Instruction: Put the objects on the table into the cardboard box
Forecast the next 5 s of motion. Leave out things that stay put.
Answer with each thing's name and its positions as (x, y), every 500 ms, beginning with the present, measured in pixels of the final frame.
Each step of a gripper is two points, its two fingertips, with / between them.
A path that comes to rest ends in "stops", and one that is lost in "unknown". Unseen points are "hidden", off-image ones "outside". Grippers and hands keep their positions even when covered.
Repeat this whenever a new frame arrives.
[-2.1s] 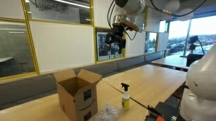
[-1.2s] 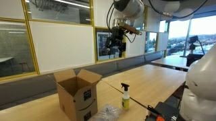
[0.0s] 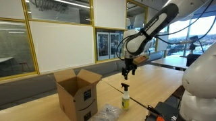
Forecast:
spray bottle with yellow label: (126, 98) (126, 98) (126, 98) (126, 98) (125, 98) (125, 99) (125, 99) (126, 98) (127, 90) (124, 78) (116, 70)
gripper: (133, 75)/(126, 79) (135, 79)/(128, 82) (129, 83)/(123, 85) (128, 86)/(122, 88) (127, 89)/(122, 91) (127, 90)/(122, 92) (127, 91)/(124, 93) (128, 90)/(126, 91) (129, 82)/(127, 83) (126, 69)/(123, 70) (120, 58)/(117, 59)

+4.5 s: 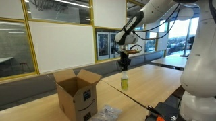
spray bottle with yellow label: (125, 79) (116, 71) (108, 63) (98, 61) (90, 66) (82, 72) (82, 82) (84, 89) hidden hidden hidden
gripper: (127, 70)/(124, 71) (121, 59)/(118, 60) (112, 52)/(109, 52) (100, 52)/(97, 52) (90, 55)/(86, 55) (84, 61)/(80, 61) (87, 71)/(83, 72) (87, 87)/(83, 88) (90, 96)/(84, 98) (93, 91)/(85, 93) (101, 71)/(93, 73)

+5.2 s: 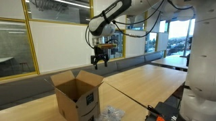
gripper: (106, 67)/(97, 69) (116, 71)/(107, 75) (118, 84)/(110, 88) (118, 99)/(111, 106) (118, 112)/(110, 120) (114, 116)/outside (110, 120)/outside outside outside outside (109, 118)/outside

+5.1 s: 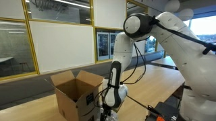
clear plastic air cushion: (107, 116) (108, 114) (108, 114) (108, 115) (108, 115) (109, 115) (112, 108) (115, 94) (112, 82) (107, 70) (100, 63)
gripper: (109, 116)/outside (109, 111)/(104, 119) (108, 113)/(104, 120) (110, 116)/outside (110, 119)/outside outside (112, 113)/(111, 114) (115, 93)/(114, 94) (114, 77)/(113, 77) (108, 66)/(107, 66) (98, 60)/(97, 61)

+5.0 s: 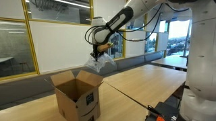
clear plastic air cushion: (100, 63) (85, 67) (72, 71) (69, 78) (75, 87) (77, 92) (77, 94) stops
gripper: (98, 60)/(97, 61) (86, 64)/(84, 64) (72, 68)/(71, 69) (71, 76)/(71, 76) (78, 86)/(77, 86) (79, 93)/(78, 93) (80, 95)/(78, 96) (82, 91)/(80, 93) (85, 80)/(81, 82) (84, 70)/(80, 73) (73, 67)/(67, 70)

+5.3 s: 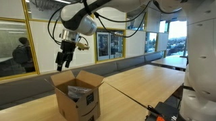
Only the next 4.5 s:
clear plastic air cushion: (78, 93) (78, 93) (78, 93) (78, 93) (78, 93) hidden hidden hidden (83, 90) (83, 90)
gripper: (67, 67)/(60, 71) (59, 79)/(50, 83) (55, 97)/(44, 105) (58, 114)/outside outside (68, 120)/outside (74, 114)/outside (77, 112)/outside (68, 110)/outside (51, 116)/outside

